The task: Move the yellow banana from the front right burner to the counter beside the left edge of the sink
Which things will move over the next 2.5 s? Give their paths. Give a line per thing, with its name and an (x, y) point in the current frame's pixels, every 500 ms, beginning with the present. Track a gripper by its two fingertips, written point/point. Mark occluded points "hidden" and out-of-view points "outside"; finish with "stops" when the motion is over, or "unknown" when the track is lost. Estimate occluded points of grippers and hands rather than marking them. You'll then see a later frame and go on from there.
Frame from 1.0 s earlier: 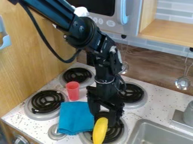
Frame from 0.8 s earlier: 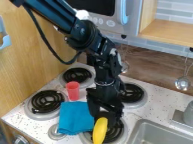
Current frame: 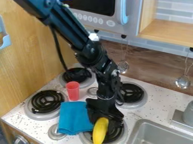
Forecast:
yellow banana: (100, 132) (101, 135) (99, 136) (123, 121) (131, 117) (134, 115)
black robot gripper: (94, 124)/(110, 134) (97, 129)/(114, 137) (98, 130)/(112, 138) (124, 114)/(136, 121) (128, 107)/(142, 115) (128, 105)/(144, 112)

